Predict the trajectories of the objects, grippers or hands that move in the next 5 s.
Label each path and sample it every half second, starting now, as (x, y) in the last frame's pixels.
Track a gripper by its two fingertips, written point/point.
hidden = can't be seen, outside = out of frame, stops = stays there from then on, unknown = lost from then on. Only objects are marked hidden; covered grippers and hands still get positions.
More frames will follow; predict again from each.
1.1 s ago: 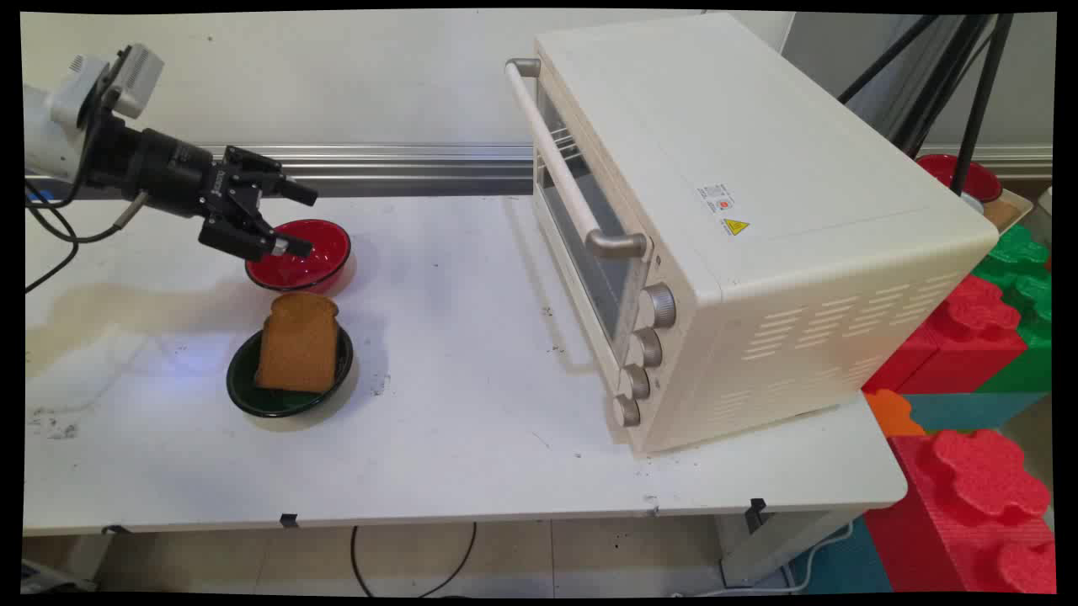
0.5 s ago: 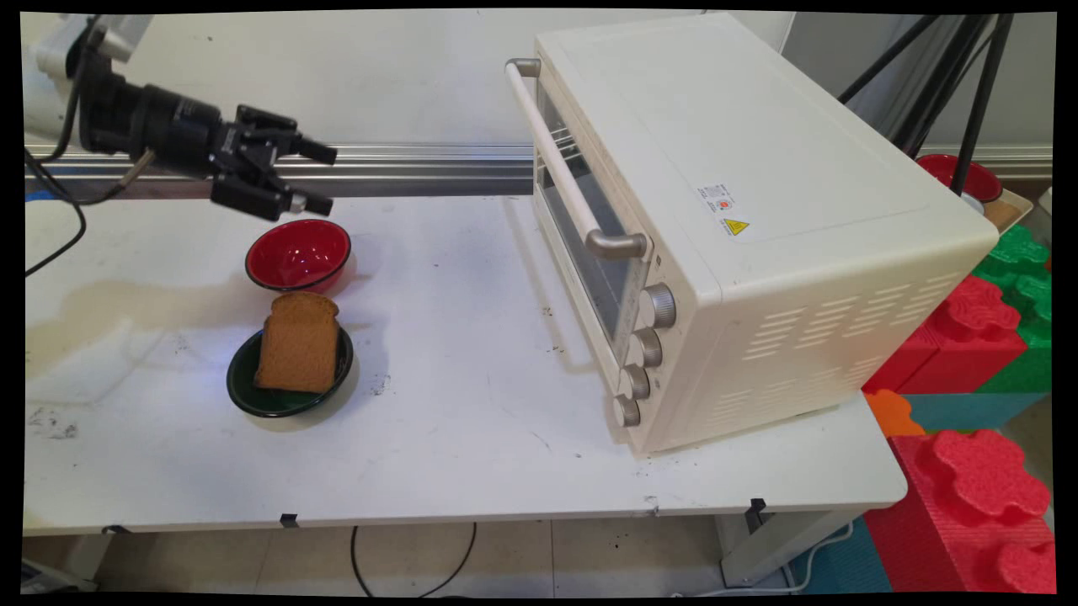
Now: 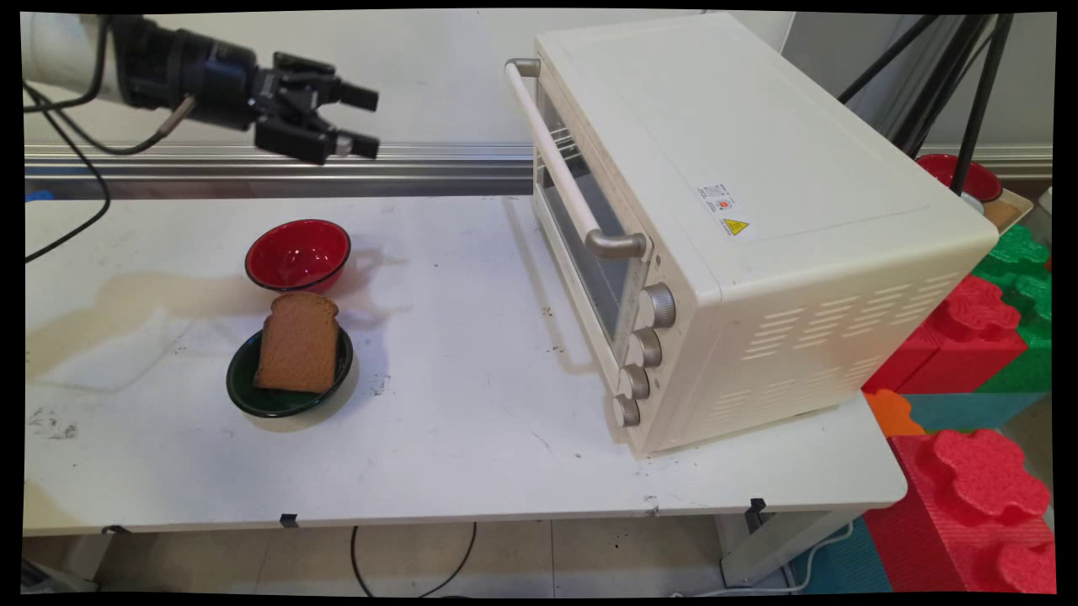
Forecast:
toaster oven glass door with handle: (579, 215) (579, 215) (579, 215) (579, 215) (579, 215) (579, 215) (576, 216) (563, 220) (546, 228) (527, 238) (513, 250)
black two-finger gripper: (376, 148)/(376, 101) (452, 104)/(444, 59) (512, 100)/(499, 56) (552, 101)/(542, 75) (563, 104)/(556, 96) (569, 117)/(562, 109) (562, 127)/(557, 118) (543, 138)/(538, 130) (515, 159)/(510, 150) (482, 186)/(478, 176) (457, 213)/(454, 203)

